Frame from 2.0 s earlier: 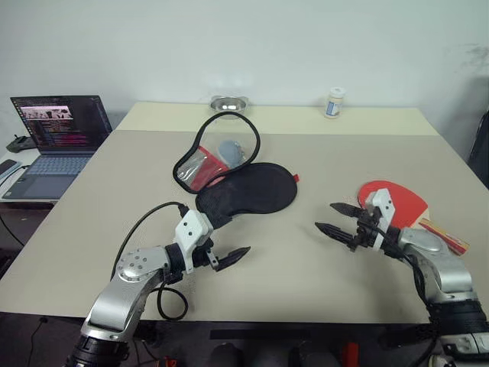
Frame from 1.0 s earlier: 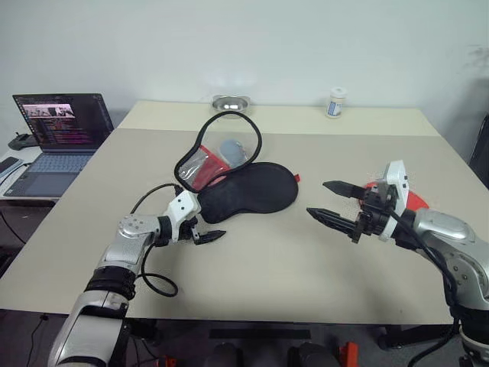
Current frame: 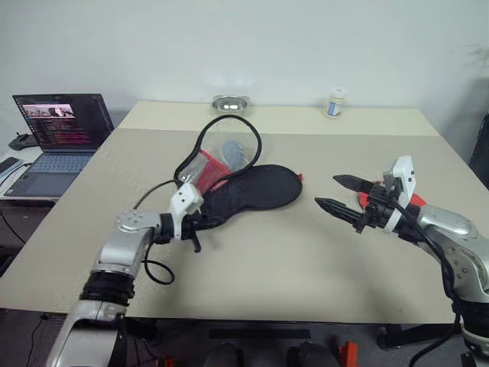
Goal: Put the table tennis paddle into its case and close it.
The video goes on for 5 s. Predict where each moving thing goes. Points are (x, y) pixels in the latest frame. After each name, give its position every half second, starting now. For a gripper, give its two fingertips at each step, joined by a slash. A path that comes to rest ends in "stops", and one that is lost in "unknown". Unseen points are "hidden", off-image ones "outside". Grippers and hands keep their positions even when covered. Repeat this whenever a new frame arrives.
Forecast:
red table tennis paddle: (402, 210) (402, 210) (402, 210) (402, 210) (395, 208) (393, 208) (395, 208) (396, 208) (398, 208) (400, 209) (389, 205)
red and black paddle case: (236, 175) (274, 181) (277, 183) (278, 183) (272, 183) (273, 184) (282, 187) (291, 186) (293, 184) (295, 185) (286, 183)
blue plush zipper charm: (232, 153) (252, 151) (253, 151) (255, 151) (248, 151) (247, 153) (251, 156) (255, 157) (257, 157) (258, 157) (248, 158)
left gripper: (226, 220)/(224, 216) (290, 226)/(288, 222) (296, 242)/(284, 222) (237, 248)/(228, 224) (231, 251)/(225, 225) (232, 259)/(227, 230) (238, 268)/(232, 238) (241, 271)/(235, 242) (246, 269)/(239, 239) (253, 261)/(245, 232) (290, 242)/(283, 209)
right gripper: (314, 199)/(332, 177) (346, 231)/(361, 207) (338, 222)/(356, 201) (296, 230)/(313, 216) (283, 229)/(297, 217) (283, 221)/(292, 213) (306, 220)/(311, 214) (322, 216)/(325, 212) (336, 207)/(343, 200) (366, 188)/(384, 175) (413, 221)/(430, 208)

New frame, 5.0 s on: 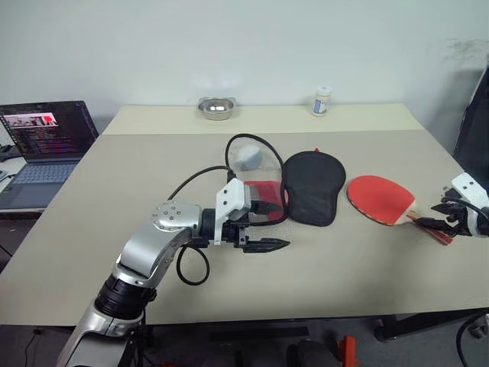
red table tennis paddle: (389, 205) (386, 203) (401, 194) (392, 171) (348, 171) (312, 172) (309, 176) (306, 177) (308, 177) (314, 177) (316, 177)
red and black paddle case: (286, 183) (283, 183) (283, 183) (282, 183) (281, 183) (280, 183) (280, 183) (280, 183) (285, 183) (305, 180) (315, 182)
left gripper: (290, 242)/(283, 209) (283, 245)/(275, 213) (273, 243)/(265, 212) (259, 238)/(251, 208) (255, 235)/(245, 206) (250, 234)/(240, 205) (248, 235)/(238, 206) (233, 229)/(224, 206) (213, 197)/(208, 190) (283, 163)/(281, 158) (288, 173)/(287, 170)
right gripper: (413, 221)/(430, 208) (401, 227)/(416, 215) (412, 216)/(421, 209) (398, 195)/(404, 191) (348, 195)/(355, 192) (308, 196)/(315, 192) (301, 194)/(313, 187) (295, 176)/(320, 159) (326, 198)/(347, 179) (338, 197)/(359, 178) (335, 195)/(357, 182)

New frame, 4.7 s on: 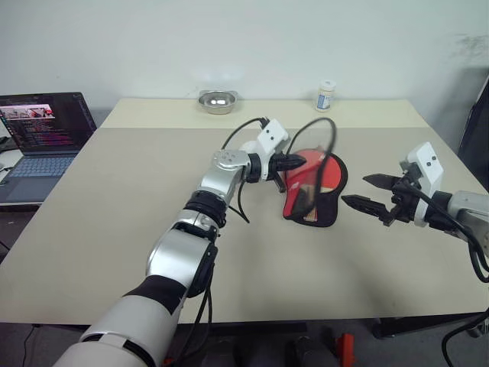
red table tennis paddle: (316, 177) (316, 177) (311, 177) (298, 178) (279, 198) (279, 224) (287, 234) (293, 236) stops
red and black paddle case: (314, 180) (315, 183) (312, 185) (299, 184) (280, 205) (280, 235) (289, 247) (296, 251) stops
blue plush zipper charm: (252, 154) (252, 154) (249, 154) (240, 155) (237, 164) (239, 180) (243, 189) (247, 191) stops
left gripper: (307, 161)/(306, 158) (276, 181)/(275, 178) (251, 194)/(251, 192) (239, 203)/(238, 201) (238, 240)/(237, 237) (240, 269)/(239, 266) (239, 276)/(238, 273) (238, 274)/(237, 271) (237, 270)/(236, 267) (232, 261)/(231, 256) (232, 225)/(223, 212)
right gripper: (341, 197)/(362, 178) (332, 193)/(354, 184) (320, 192)/(336, 189) (302, 196)/(306, 194) (282, 220)/(285, 217) (287, 249)/(290, 245) (299, 261)/(302, 258) (308, 266)/(310, 262) (322, 271)/(331, 256) (309, 255)/(324, 232) (274, 229)/(289, 208)

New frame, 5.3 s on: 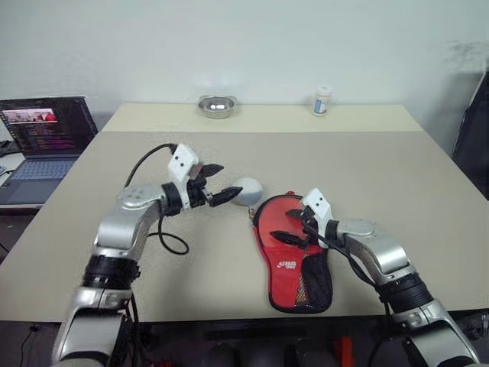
blue plush zipper charm: (247, 191) (249, 189) (250, 188) (264, 177) (315, 170) (325, 175) (317, 178) (317, 177) (317, 177) (321, 176) (328, 174)
left gripper: (243, 188)/(225, 167) (247, 187)/(234, 172) (252, 186)/(244, 177) (267, 178)/(262, 173) (318, 175)/(314, 168) (326, 175)/(319, 167) (301, 158)/(286, 149) (293, 175)/(276, 160) (301, 229)/(290, 206) (304, 229)/(293, 207) (306, 230)/(294, 208)
right gripper: (269, 233)/(285, 213) (270, 233)/(286, 213) (271, 234)/(288, 213) (271, 235)/(288, 214) (264, 241)/(282, 220) (261, 243)/(279, 222) (263, 242)/(280, 222) (292, 219)/(311, 200) (329, 178)/(352, 163) (301, 176)/(319, 161) (315, 178)/(323, 166)

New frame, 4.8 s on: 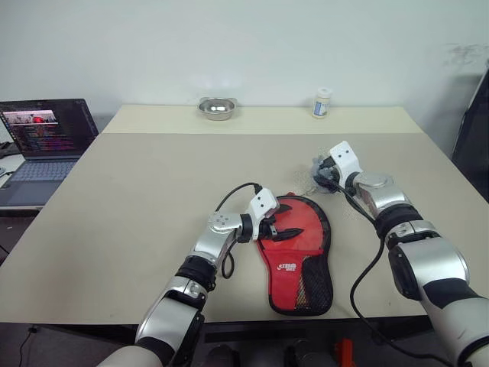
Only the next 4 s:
red table tennis paddle: (292, 240) (295, 240) (301, 242) (308, 244) (313, 246) (314, 247) (316, 248) (315, 248) (311, 245)
red and black paddle case: (295, 254) (298, 254) (304, 256) (310, 258) (316, 261) (317, 261) (319, 263) (318, 262) (315, 259)
blue plush zipper charm: (327, 174) (329, 174) (350, 224) (371, 274) (381, 308) (383, 335) (371, 347) (354, 352) (336, 349)
left gripper: (304, 230)/(293, 208) (308, 231)/(296, 208) (315, 234)/(303, 211) (322, 236)/(310, 213) (328, 238)/(316, 215) (329, 239)/(316, 216) (330, 239)/(318, 216) (329, 239)/(318, 215) (294, 211)/(282, 187)
right gripper: (313, 178)/(321, 165) (318, 179)/(326, 167) (343, 227)/(350, 217) (368, 274)/(374, 266) (376, 308)/(382, 299) (377, 337)/(384, 325) (372, 357)/(378, 333) (368, 304)/(378, 277) (356, 229)/(370, 210)

